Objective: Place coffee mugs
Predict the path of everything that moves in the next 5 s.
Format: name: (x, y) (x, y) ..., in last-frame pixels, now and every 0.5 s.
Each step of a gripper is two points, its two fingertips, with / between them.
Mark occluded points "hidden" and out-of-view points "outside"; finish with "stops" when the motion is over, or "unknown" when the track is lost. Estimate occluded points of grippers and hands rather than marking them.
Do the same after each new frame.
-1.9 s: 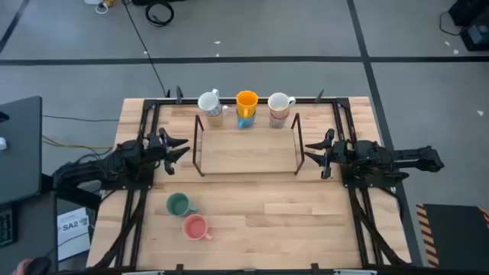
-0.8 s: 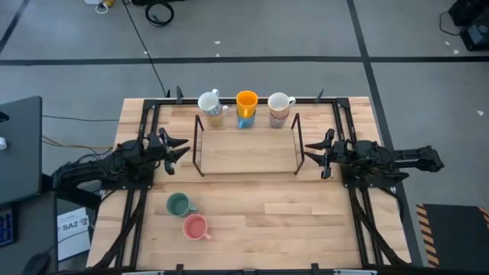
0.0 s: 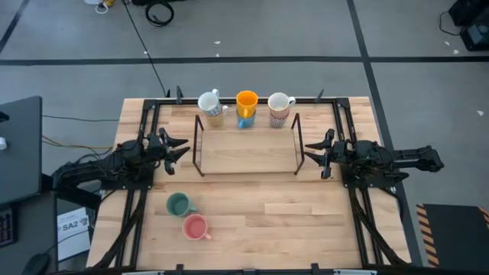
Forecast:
robot's right gripper: (303, 152)/(304, 145) (303, 152)/(304, 145) (310, 144)/(311, 137) (323, 125)/(324, 119) (321, 103)/(329, 96) (306, 78)/(318, 71) (283, 78)/(292, 70) (277, 89)/(284, 80) (280, 94)/(287, 85) (280, 94)/(287, 86) (277, 100)/(283, 92)

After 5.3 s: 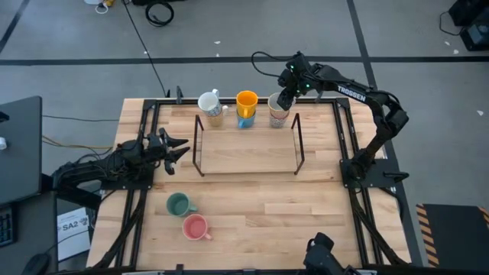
white mug with pale pink pattern: (280, 105) (280, 105) (280, 104) (280, 103) (276, 119) (277, 149) (281, 157) (283, 156) stops
robot's right gripper: (278, 99)/(282, 93) (280, 97)/(281, 95) (280, 96)/(281, 95) (284, 88)/(285, 87) (273, 109)/(274, 108) (275, 141)/(275, 140) (278, 149)/(277, 148) (280, 151)/(280, 149) (281, 150)/(280, 148) (281, 151)/(280, 147) (281, 149)/(280, 143)

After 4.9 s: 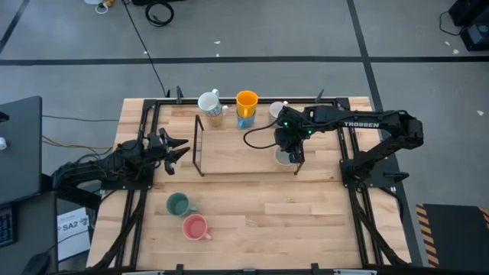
robot's right gripper: (281, 152)/(280, 145) (280, 145)/(279, 138) (273, 119)/(272, 112) (279, 93)/(281, 87) (281, 92)/(283, 86) (281, 88)/(284, 84) (275, 91)/(278, 87) (277, 100)/(278, 95) (276, 104)/(277, 99) (275, 106)/(275, 101) (272, 107)/(273, 103)

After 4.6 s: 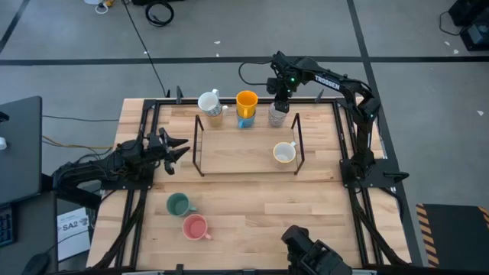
white mug with dark pattern: (278, 115) (279, 115) (276, 115) (275, 116) (276, 117) (275, 119) (276, 127) (277, 131) (279, 135) stops
robot's right gripper: (274, 107)/(274, 102) (272, 107)/(273, 103) (274, 106)/(274, 103) (275, 111)/(275, 108) (274, 112)/(274, 111) (274, 107)/(273, 106) (272, 119)/(272, 118) (272, 125)/(272, 124) (276, 129)/(275, 129) stops

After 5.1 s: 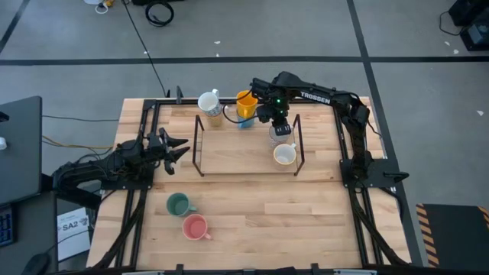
green mug: (180, 205) (180, 205) (180, 205) (180, 205) (180, 205) (180, 205) (180, 205) (180, 205) (179, 204) (183, 198) (196, 186)
robot's left gripper: (189, 141)/(190, 147) (189, 141)/(190, 147) (189, 141)/(190, 147) (184, 138)/(185, 144) (192, 147)/(192, 155) (181, 178)/(182, 184) (172, 190)/(174, 196) (173, 190)/(177, 196) (175, 192)/(175, 194) (170, 189)/(170, 190) (192, 172)/(192, 173)
robot's right gripper: (277, 130)/(275, 124) (280, 131)/(278, 125) (278, 124)/(276, 117) (273, 126)/(271, 119) (269, 129)/(266, 122) (267, 128)/(264, 121) (267, 128)/(264, 121) (268, 128)/(265, 122) (268, 128)/(265, 122) (274, 132)/(271, 126) (284, 128)/(281, 122)

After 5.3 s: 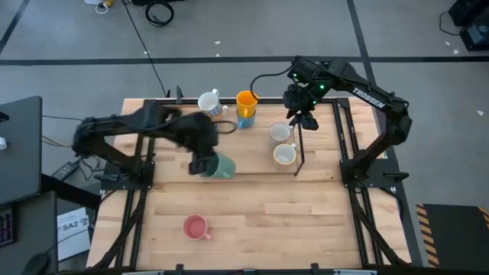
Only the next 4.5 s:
green mug: (219, 166) (244, 152) (253, 152) (256, 156) stops
robot's left gripper: (216, 152)/(216, 153) (247, 136)/(246, 137) (253, 140)/(253, 141) (257, 146)/(256, 147) (257, 146)/(256, 147) (258, 145)/(257, 147) (262, 144)/(262, 146) (266, 142)/(266, 145) (268, 140)/(268, 142) (257, 139)/(257, 145)

